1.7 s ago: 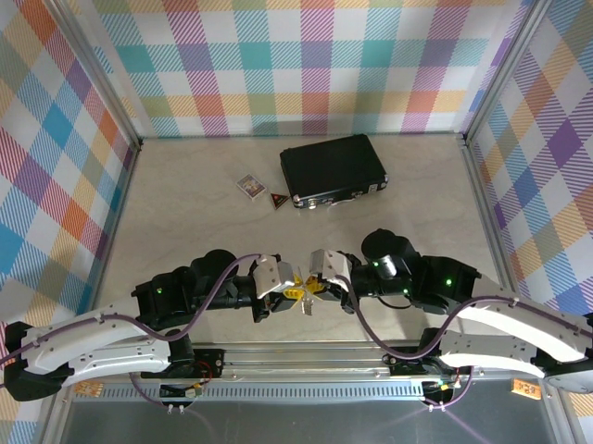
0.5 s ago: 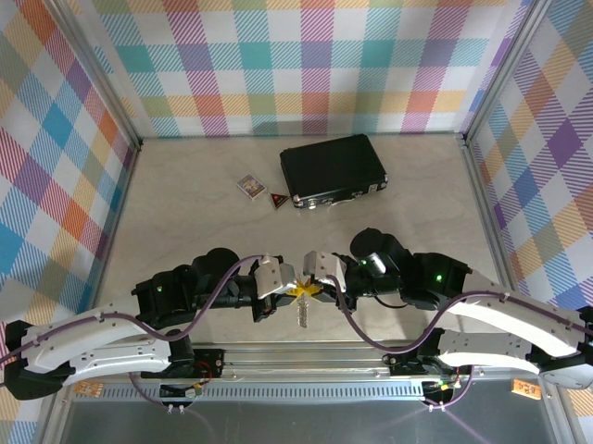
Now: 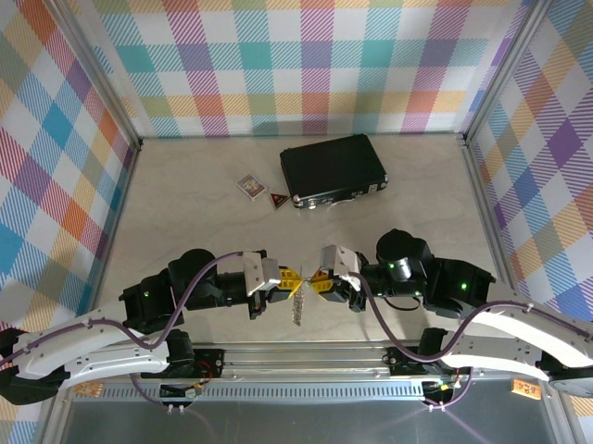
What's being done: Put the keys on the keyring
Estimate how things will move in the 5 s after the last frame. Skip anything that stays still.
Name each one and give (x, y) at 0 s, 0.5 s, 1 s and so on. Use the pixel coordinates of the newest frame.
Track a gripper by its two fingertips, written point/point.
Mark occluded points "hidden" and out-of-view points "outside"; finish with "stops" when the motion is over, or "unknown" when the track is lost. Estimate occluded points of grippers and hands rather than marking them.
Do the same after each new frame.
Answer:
key with green tag: (309, 283) (308, 285) (307, 287) (304, 288) (303, 292) (304, 297) (304, 296) (305, 296) (307, 295) (310, 297) (311, 298)
robot's right gripper: (312, 286)/(312, 282) (309, 293)/(311, 279) (307, 288)/(307, 287) (305, 288)/(305, 288) (306, 294)/(307, 282) (312, 296)/(313, 277) (304, 296)/(304, 286) (301, 294)/(301, 289) (303, 290)/(303, 289) stops

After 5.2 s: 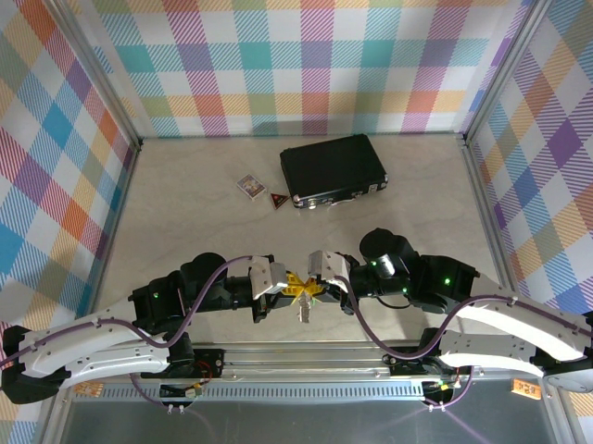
robot's right gripper: (306, 289)/(306, 289) (306, 289)/(306, 289) (306, 289)/(306, 289) (305, 291)/(305, 287) (309, 291)/(309, 291) (306, 289)/(306, 289) (304, 286)/(304, 286) (302, 287)/(303, 280) (310, 292)/(311, 279) (313, 295)/(314, 280) (309, 291)/(309, 286)

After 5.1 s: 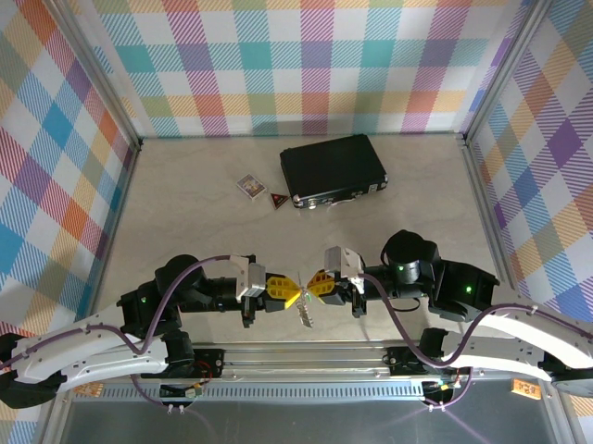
robot's right gripper: (309, 289)/(309, 288) (303, 293)/(303, 293) (308, 295)/(308, 294) (306, 298)/(306, 298) (312, 305)/(312, 286) (310, 311)/(309, 293) (303, 309)/(303, 293) (298, 306)/(298, 293) (299, 298)/(299, 297) (302, 297)/(302, 297) (307, 295)/(307, 295)

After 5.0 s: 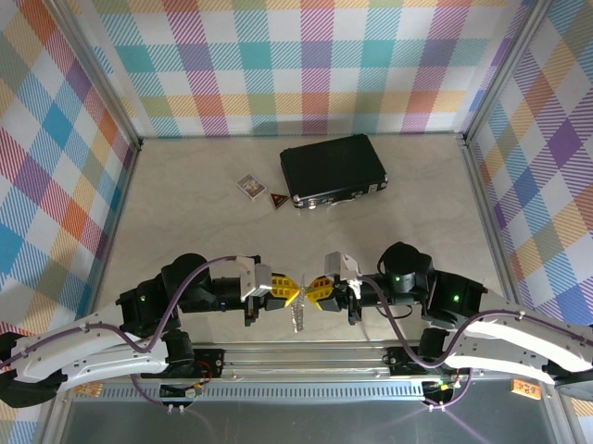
metal keyring holder with rings: (300, 302) (303, 303) (304, 299) (302, 294) (296, 287) (292, 267) (288, 254) (276, 252) (264, 250) (255, 248) (262, 252)
robot's left gripper: (299, 289)/(299, 289) (301, 291)/(301, 291) (302, 290)/(302, 290) (297, 279)/(302, 292) (283, 264)/(298, 295) (275, 260)/(295, 294) (273, 261)/(296, 291) (271, 265)/(295, 293) (268, 267)/(292, 295) (262, 267)/(286, 294) (259, 266)/(282, 294)
robot's right gripper: (307, 295)/(307, 295) (308, 295)/(308, 294) (311, 294)/(311, 293) (309, 283)/(309, 282) (304, 271)/(304, 271) (299, 256)/(299, 256) (289, 248)/(289, 247) (281, 241)/(281, 240) (267, 237)/(267, 237) (256, 234)/(256, 234) (255, 239)/(255, 239)

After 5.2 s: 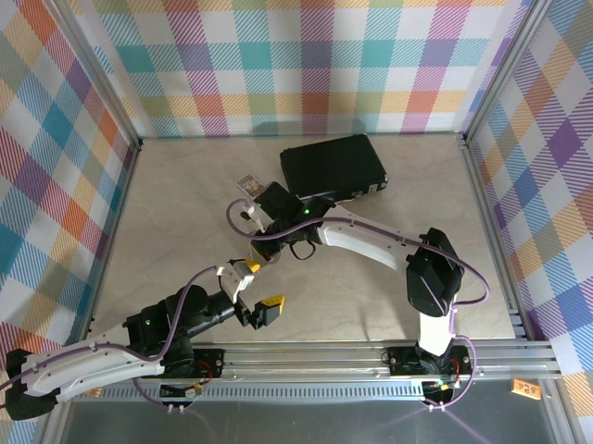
metal keyring holder with rings: (264, 253) (268, 257) (271, 264) (275, 273) (276, 278) (277, 281) stops
robot's left gripper: (260, 267)/(283, 294) (263, 268)/(286, 295) (263, 268)/(286, 295) (263, 268)/(286, 295) (262, 267)/(286, 294) (259, 264)/(284, 290) (257, 263)/(283, 289) (257, 264)/(283, 289) (255, 264)/(281, 289) (231, 257)/(264, 273) (201, 241)/(240, 246)
robot's right gripper: (258, 246)/(258, 246) (267, 256)/(267, 256) (278, 267)/(278, 267) (288, 278)/(289, 278) (294, 286)/(295, 285) (302, 294)/(302, 294) (312, 308)/(312, 308) (315, 312)/(315, 311) (313, 308)/(320, 304) (317, 291)/(336, 278) (353, 254)/(387, 240)

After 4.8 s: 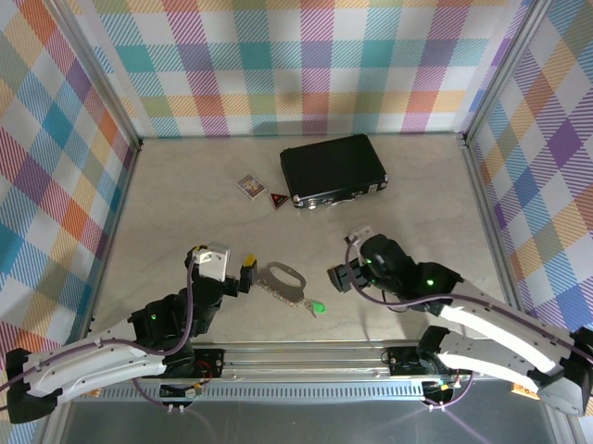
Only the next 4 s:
robot's left gripper: (211, 246)/(249, 254) (175, 236)/(214, 231) (161, 244)/(196, 234) (164, 240)/(197, 230) (166, 232)/(199, 222) (171, 224)/(203, 214) (176, 217)/(209, 210) stops
robot's right gripper: (334, 268)/(364, 250) (382, 241)/(420, 235) (400, 243)/(436, 245) (406, 239)/(440, 243) (408, 223)/(441, 229) (407, 215)/(439, 222) (397, 210)/(429, 213) stops

